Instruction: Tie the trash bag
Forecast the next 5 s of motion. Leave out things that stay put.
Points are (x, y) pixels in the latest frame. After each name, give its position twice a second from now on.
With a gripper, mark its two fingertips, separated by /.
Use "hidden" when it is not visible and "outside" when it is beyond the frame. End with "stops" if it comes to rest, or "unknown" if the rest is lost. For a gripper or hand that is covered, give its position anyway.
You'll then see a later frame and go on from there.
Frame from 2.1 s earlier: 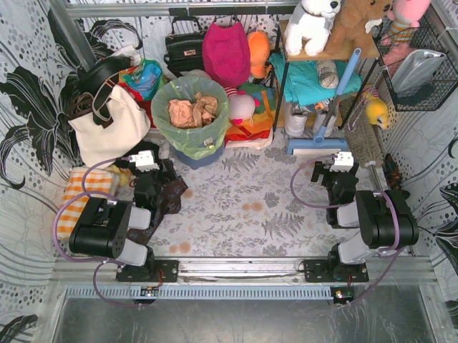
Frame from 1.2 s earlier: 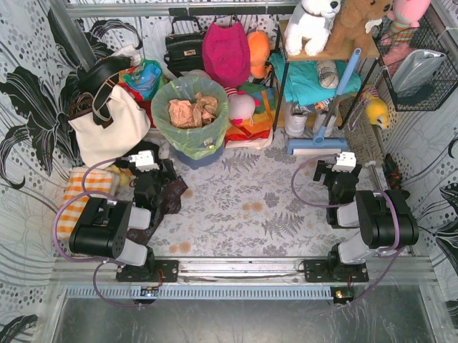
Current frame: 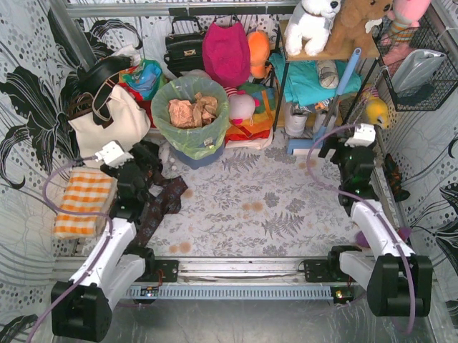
green trash bag with crumpled paper: (190, 118) (190, 118) (190, 118) (190, 118) (190, 118) (189, 118) (189, 118) (188, 118) (197, 126) (231, 149) (262, 172)
blue trash bin: (192, 126) (192, 126) (192, 126) (192, 126) (192, 126) (191, 126) (191, 126) (190, 126) (201, 135) (240, 159) (278, 181)
robot's left gripper: (123, 158)/(145, 145) (120, 143)/(145, 129) (123, 145)/(149, 134) (122, 145)/(148, 135) (121, 144)/(147, 134) (121, 145)/(147, 134) (120, 145)/(146, 134) (121, 145)/(146, 135) (119, 146)/(145, 135) (112, 147)/(137, 134) (113, 147)/(139, 134)
robot's right gripper: (325, 138)/(351, 141) (307, 136)/(329, 142) (270, 127)/(292, 129) (235, 111)/(250, 116) (225, 117)/(235, 125) (218, 113)/(227, 120) (213, 115)/(221, 121) (214, 118)/(218, 121) (219, 118)/(222, 120) (249, 116)/(250, 117) (263, 147)/(264, 147)

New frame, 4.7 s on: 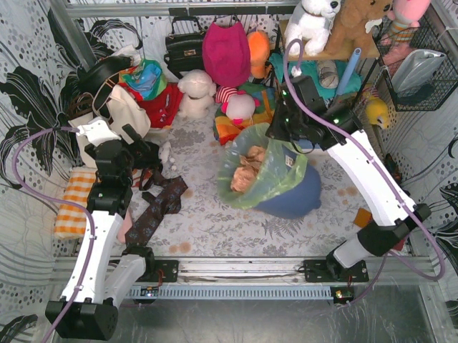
green trash bag with crumpled paper: (262, 167) (261, 176) (260, 175) (260, 175) (259, 173) (252, 165) (236, 169) (233, 168) (232, 165) (232, 168) (230, 169)
blue trash bin: (276, 179) (279, 182) (278, 182) (278, 182) (276, 179) (259, 173) (236, 178) (233, 177) stops
robot's left gripper: (112, 147)/(138, 134) (126, 145)/(150, 134) (191, 172)/(202, 163) (222, 189)/(228, 184) (227, 185)/(227, 184) (212, 168)/(213, 168) (201, 159)/(202, 158) (200, 161)/(202, 160) (198, 163)/(202, 162) (195, 167)/(201, 165) (182, 167)/(193, 164)
robot's right gripper: (268, 133)/(269, 133) (260, 144)/(261, 145) (259, 144)/(260, 144) (259, 144)/(260, 144) (260, 142)/(261, 142) (272, 137)/(272, 138) (272, 155)/(273, 155) (270, 151)/(271, 151) (268, 141)/(271, 142) (267, 140)/(273, 142) (266, 135)/(280, 138)

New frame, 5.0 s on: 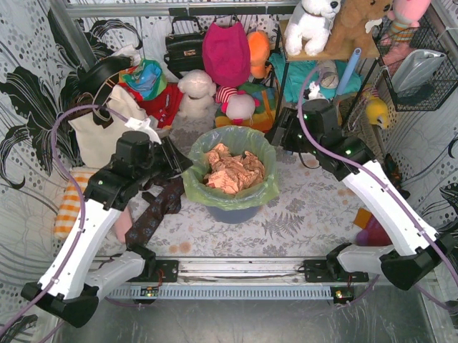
robot's left gripper: (181, 165)/(192, 162) (179, 183)/(190, 180) (184, 188)/(190, 185) (181, 184)/(191, 181) (187, 184)/(194, 181) (191, 183)/(192, 183) (192, 183)/(192, 183) (191, 180)/(191, 180) (190, 174)/(190, 174) (189, 170)/(189, 169) (187, 160)/(188, 160)
robot's right gripper: (267, 134)/(281, 137) (282, 135)/(297, 139) (281, 139)/(296, 143) (281, 139)/(296, 143) (282, 142)/(297, 145) (279, 166)/(290, 170) (269, 176)/(275, 178) (270, 180)/(270, 180) (274, 169)/(274, 169) (276, 160)/(276, 160) (278, 148)/(278, 148)

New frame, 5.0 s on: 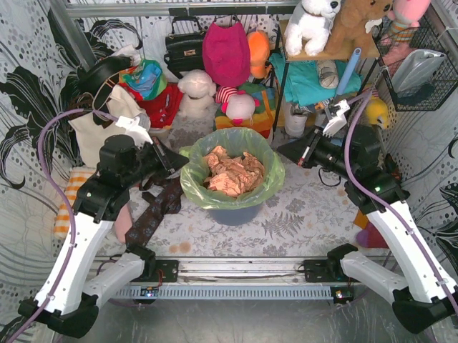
green trash bag with crumpled paper: (232, 169) (234, 171) (233, 171) (232, 171) (232, 170) (235, 170) (237, 174) (235, 176) (235, 164) (236, 161) (236, 157)
robot's left gripper: (187, 160)/(188, 160) (192, 166)/(192, 166) (193, 167)/(194, 167) (198, 167)/(198, 167) (198, 167)/(199, 167) (197, 160)/(197, 159) (198, 144)/(198, 144) (201, 131)/(201, 131) (205, 125)/(206, 125) (209, 115)/(209, 115) (203, 102)/(203, 102)
robot's right gripper: (278, 147)/(278, 147) (272, 159)/(281, 163) (275, 169)/(280, 171) (271, 175)/(277, 178) (275, 176)/(275, 176) (278, 156)/(278, 156) (273, 134)/(273, 134) (272, 125)/(272, 125) (269, 119)/(269, 119) (265, 113)/(265, 113) (270, 101)/(270, 101)

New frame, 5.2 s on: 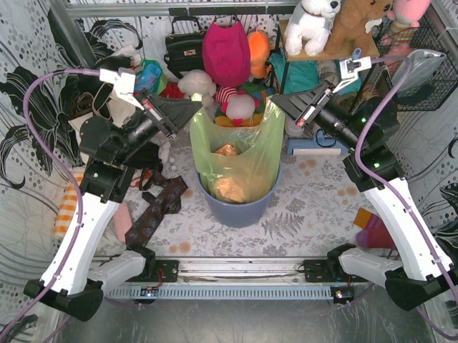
green trash bag with crumpled paper: (236, 156) (238, 149) (236, 153) (235, 150) (234, 149) (233, 149) (233, 149) (234, 147) (235, 145) (237, 153) (237, 152)
robot's left gripper: (198, 100)/(199, 101) (191, 98)/(192, 100) (193, 95)/(197, 100) (184, 93)/(193, 107) (173, 88)/(188, 98) (164, 84)/(182, 88) (180, 85)/(190, 86) (187, 87)/(188, 87) (181, 92)/(181, 92) (192, 119)/(192, 119) (192, 119)/(192, 119)
robot's right gripper: (273, 96)/(273, 96) (278, 84)/(278, 84) (272, 89)/(272, 89) (270, 89)/(278, 85) (271, 93)/(280, 89) (278, 85)/(294, 81) (266, 88)/(280, 87) (278, 91)/(278, 91) (282, 80)/(282, 80) (287, 115)/(287, 115) (296, 111)/(306, 102)

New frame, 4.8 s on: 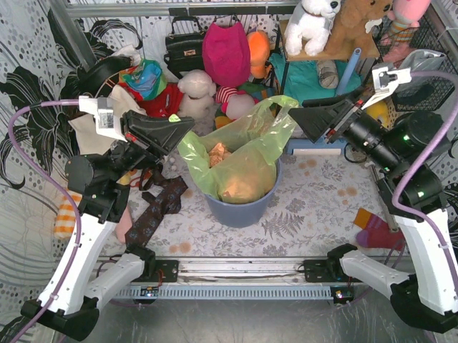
robot's left gripper: (191, 120)/(191, 120) (190, 117)/(190, 117) (190, 115)/(190, 115) (194, 125)/(194, 125) (199, 134)/(199, 134) (198, 133)/(198, 133) (194, 129)/(194, 129) (195, 128)/(195, 128) (194, 127)/(194, 127) (191, 119)/(191, 119) (194, 118)/(194, 119)
robot's right gripper: (291, 110)/(303, 102) (273, 137)/(278, 132) (228, 173)/(234, 169) (231, 184)/(236, 181) (229, 189)/(236, 185) (242, 144)/(256, 137) (262, 107)/(286, 102) (252, 96)/(262, 95) (270, 95)/(270, 95) (277, 111)/(277, 111) (280, 87)/(290, 84)

